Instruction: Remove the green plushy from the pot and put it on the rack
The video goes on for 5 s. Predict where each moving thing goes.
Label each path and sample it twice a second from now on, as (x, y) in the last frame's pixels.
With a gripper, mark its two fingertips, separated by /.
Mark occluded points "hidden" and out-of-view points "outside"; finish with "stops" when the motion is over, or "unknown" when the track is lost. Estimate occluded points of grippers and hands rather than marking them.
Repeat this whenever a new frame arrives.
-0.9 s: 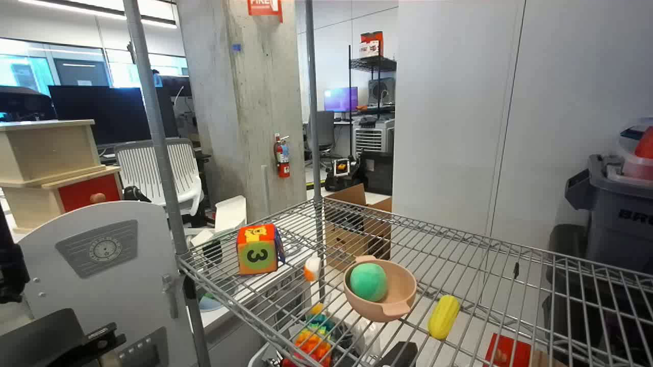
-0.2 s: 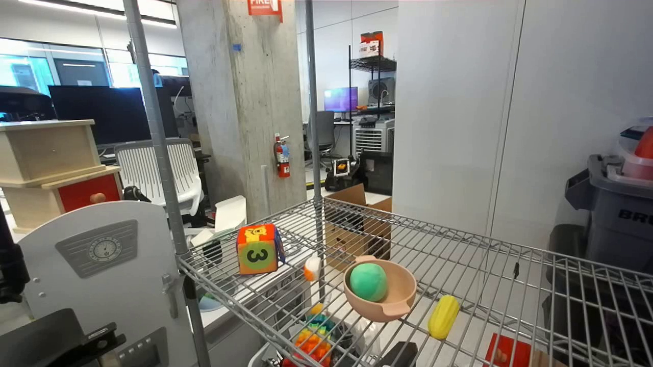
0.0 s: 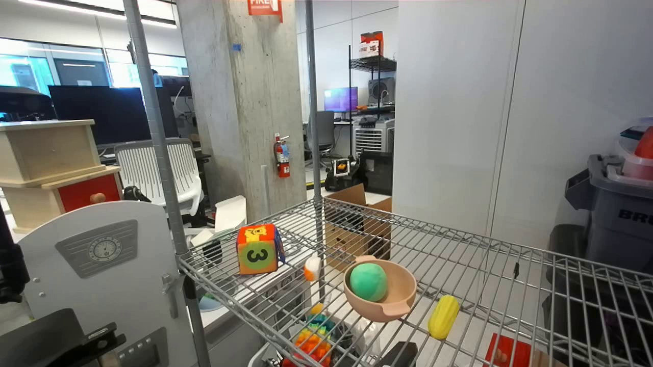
green plush ball: (368, 282) (368, 282) (368, 282) (368, 282) (368, 282) (368, 282) (368, 282) (367, 282) (371, 268) (383, 231) (395, 194)
gripper: outside outside (228, 39)/(142, 82) (347, 173)/(272, 160) (375, 203)/(320, 187) (389, 216)/(342, 197) (403, 270)/(359, 245) (391, 291)/(353, 265) (384, 284)/(364, 270) (380, 269)/(374, 265) (394, 194)/(388, 190)

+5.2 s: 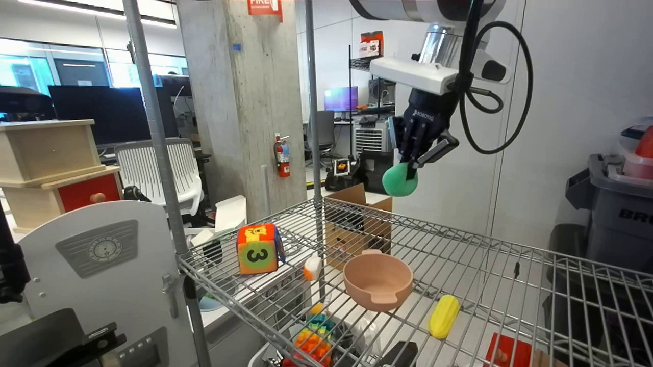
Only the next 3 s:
green plush ball: (400, 179) (417, 197) (431, 219) (445, 247) (442, 269) (436, 278) (435, 279)
gripper: (407, 181)/(402, 177) (424, 197)/(419, 193) (437, 220)/(434, 215) (449, 249)/(448, 244) (448, 272)/(447, 267) (444, 283)/(442, 265) (446, 281)/(442, 256)

